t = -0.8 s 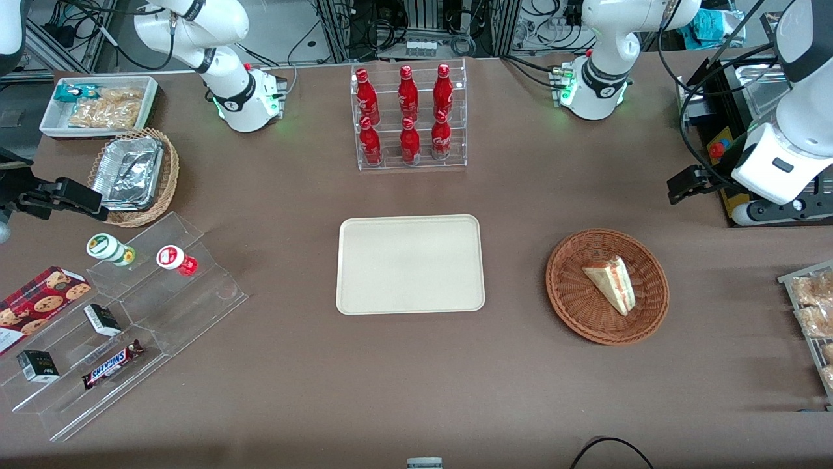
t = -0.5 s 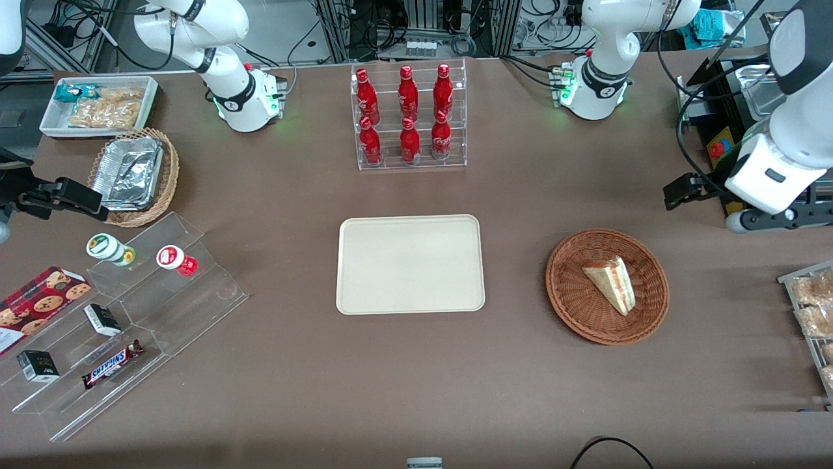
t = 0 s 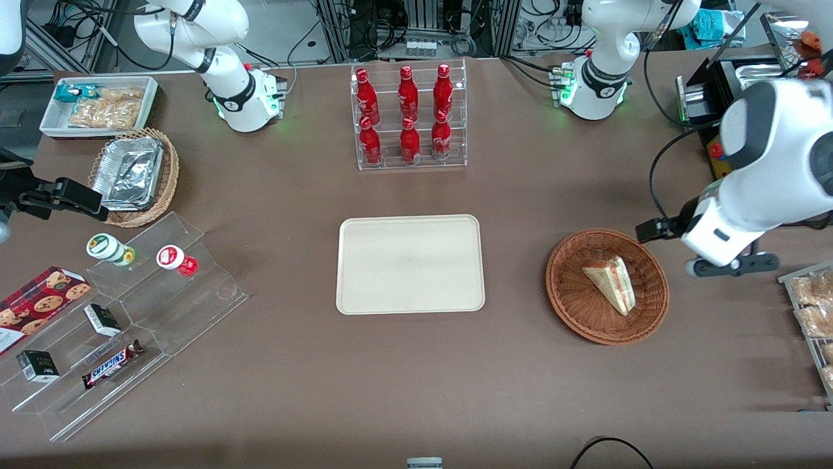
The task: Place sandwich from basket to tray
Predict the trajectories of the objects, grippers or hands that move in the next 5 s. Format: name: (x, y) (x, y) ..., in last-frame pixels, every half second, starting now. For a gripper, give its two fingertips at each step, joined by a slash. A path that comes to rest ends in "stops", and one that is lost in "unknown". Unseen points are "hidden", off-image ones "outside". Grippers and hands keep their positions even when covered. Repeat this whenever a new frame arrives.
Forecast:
triangular sandwich: (612, 284) (612, 284) (612, 284) (612, 286) (610, 287) (601, 280) (548, 280) (477, 283) (431, 273) (411, 269) (411, 270)
gripper: (642, 239)/(687, 235) (616, 261)/(654, 255) (605, 271)/(633, 252) (600, 279)/(625, 258) (604, 278)/(615, 268) (609, 266)/(614, 262) (544, 268)/(549, 266) (471, 264)/(477, 264) (419, 253)/(424, 253) (411, 255)/(416, 254) (407, 255)/(416, 254)

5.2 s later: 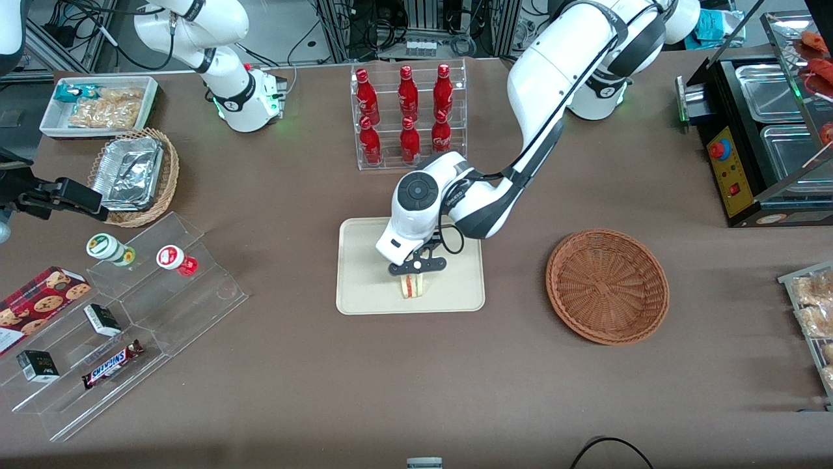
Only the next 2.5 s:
gripper: (400, 255)/(419, 253) (405, 253)/(442, 247) (462, 259)/(500, 245) (526, 253)/(567, 243) (594, 216)/(638, 211) (662, 189)/(710, 188)

